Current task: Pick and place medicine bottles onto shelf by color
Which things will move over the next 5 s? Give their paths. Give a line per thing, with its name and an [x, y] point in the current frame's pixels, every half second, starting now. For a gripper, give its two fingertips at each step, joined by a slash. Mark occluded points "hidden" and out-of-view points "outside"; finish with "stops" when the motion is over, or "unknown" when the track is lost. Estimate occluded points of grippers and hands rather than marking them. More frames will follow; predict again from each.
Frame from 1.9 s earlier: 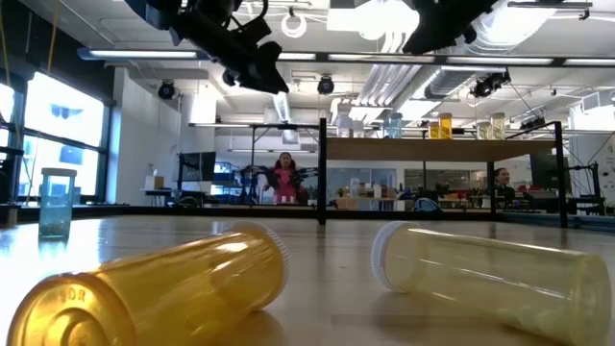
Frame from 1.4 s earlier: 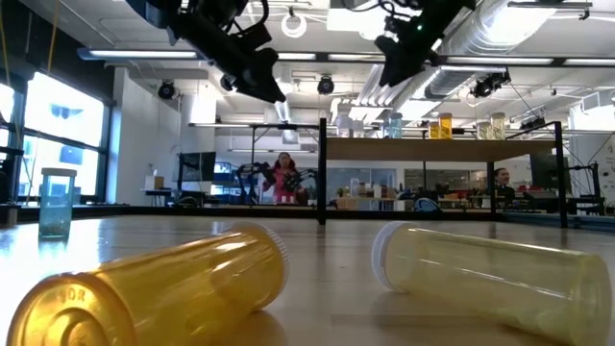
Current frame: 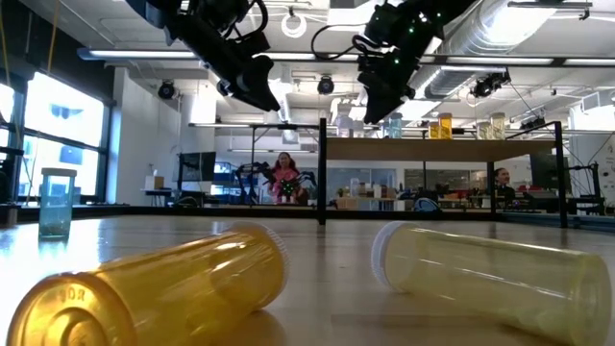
robot's left gripper: [270, 110]/[278, 110] [270, 110]/[278, 110] [268, 113]/[275, 113] [268, 113]/[275, 113] [263, 119]/[270, 120] [261, 123]/[266, 124] [247, 124]/[252, 122] [213, 120]/[218, 114] [190, 124]/[192, 115] [210, 100]/[210, 88] [210, 100]/[211, 86]
robot's right gripper: [366, 122]/[373, 123] [362, 120]/[369, 121] [364, 123]/[371, 123] [354, 129]/[361, 129] [355, 130]/[362, 130] [362, 106]/[368, 108] [366, 95]/[368, 97] [381, 97]/[377, 103] [396, 133]/[389, 140] [453, 125]/[450, 143] [587, 146]/[574, 156]

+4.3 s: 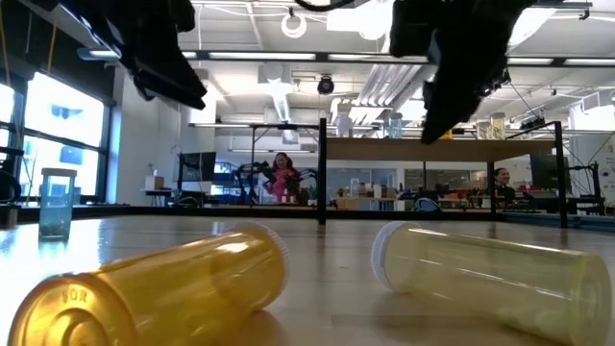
pale yellow medicine bottle: [491, 280] [491, 280] [491, 280] [491, 280] [491, 280] [490, 278] [487, 270] [484, 264] [456, 225] [384, 126] hidden
robot's left gripper: [203, 108]/[203, 96] [210, 100]/[211, 87] [212, 105]/[214, 92] [219, 105]/[222, 91] [219, 106]/[221, 92] [218, 107]/[220, 93] [218, 107]/[220, 93] [217, 108]/[220, 94] [217, 108]/[220, 94] [226, 98]/[227, 85] [281, 28]/[281, 11]
robot's right gripper: [427, 129]/[423, 144] [538, 146]/[532, 156] [586, 68]/[564, 104] outside/[499, 4] [471, 34]/[467, 84] [470, 152]/[470, 190] [478, 249]/[480, 271] [498, 304]/[494, 305] [499, 305]/[493, 303] [366, 80]/[371, 94] outside

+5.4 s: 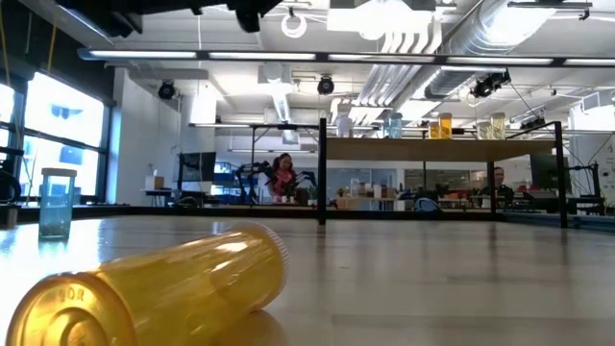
pale yellow medicine bottle: hidden hidden hidden hidden hidden [346, 3] [329, 63] [316, 92] [317, 90] [321, 83] [325, 75]
robot's left gripper: outside outside outside outside outside outside [338, 62]/[340, 58] [321, 100]/[320, 97] [327, 88]/[327, 85] [329, 83]/[329, 80] [333, 75]/[333, 72]
robot's right gripper: outside outside outside outside outside outside/[362, 10] [377, 36]/[382, 49] [317, 55]/[324, 65] [311, 54]/[321, 65] [315, 50]/[324, 60] [319, 55]/[324, 61]

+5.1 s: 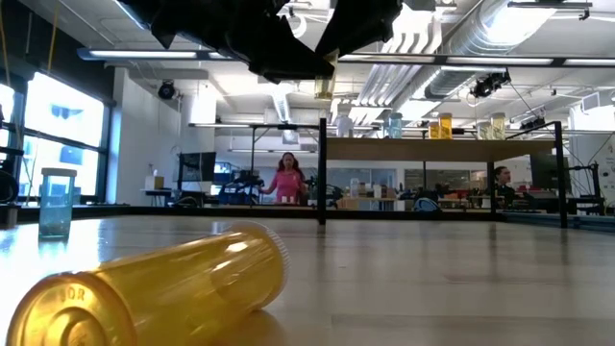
pale yellow medicine bottle: [326, 74] [329, 76] [344, 60] [402, 43] [460, 53] [499, 69] [519, 91] [514, 102] [511, 111] [509, 122] [510, 123]
robot's right gripper: [319, 55]/[324, 61] [320, 56]/[324, 61] [338, 44]/[341, 47] [393, 26]/[397, 28] [454, 38]/[460, 39] [495, 60]/[503, 60] [520, 89]/[529, 89] [504, 91]/[514, 92] [501, 103]/[511, 104] [498, 116]/[508, 116] [498, 117]/[510, 116]

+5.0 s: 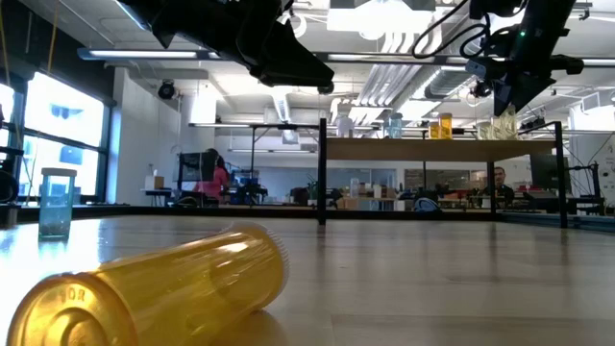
robot's left gripper: [330, 83]/[332, 77] [330, 83]/[332, 77] [330, 83]/[332, 77] [329, 84]/[332, 78] [314, 92]/[313, 88] [265, 117]/[258, 109] [182, 148]/[169, 147] [95, 133]/[67, 130] outside [17, 217]/[6, 215] [52, 228]/[46, 232]
robot's right gripper: [498, 117]/[510, 116] [497, 117]/[513, 115] [500, 116]/[515, 114] [493, 107]/[508, 106] [481, 93]/[494, 95] [457, 71]/[469, 78] [434, 81]/[445, 87] [421, 77]/[432, 84] [416, 73]/[427, 81] stops

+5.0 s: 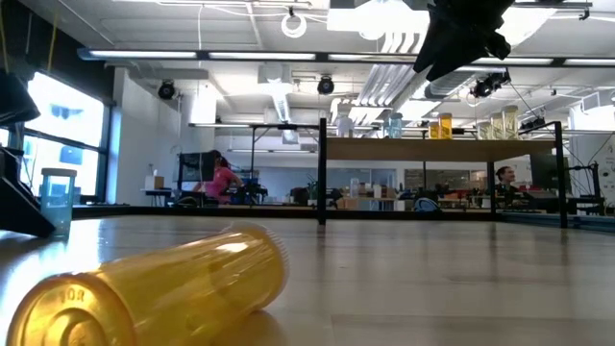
blue medicine bottle: [57, 204] [57, 204] [98, 179] [139, 154] [185, 128] [244, 104] [262, 102] [263, 101] stops
robot's left gripper: [52, 228]/[46, 232] [69, 230]/[67, 235] [67, 229]/[64, 232] [110, 201]/[107, 202] [202, 160]/[197, 157] [261, 130]/[260, 126] [274, 131]/[274, 128] [273, 133]/[273, 131] [272, 134]/[272, 132] [279, 122]/[279, 119] [280, 119]/[281, 117]
robot's right gripper: [416, 72]/[427, 80] [416, 72]/[427, 80] [412, 75]/[424, 83] [375, 64]/[383, 75] [364, 46]/[369, 60] outside/[337, 17] [296, 15]/[304, 34] [257, 47]/[268, 62] [252, 55]/[265, 71] [247, 72]/[261, 87] [251, 76]/[259, 84]

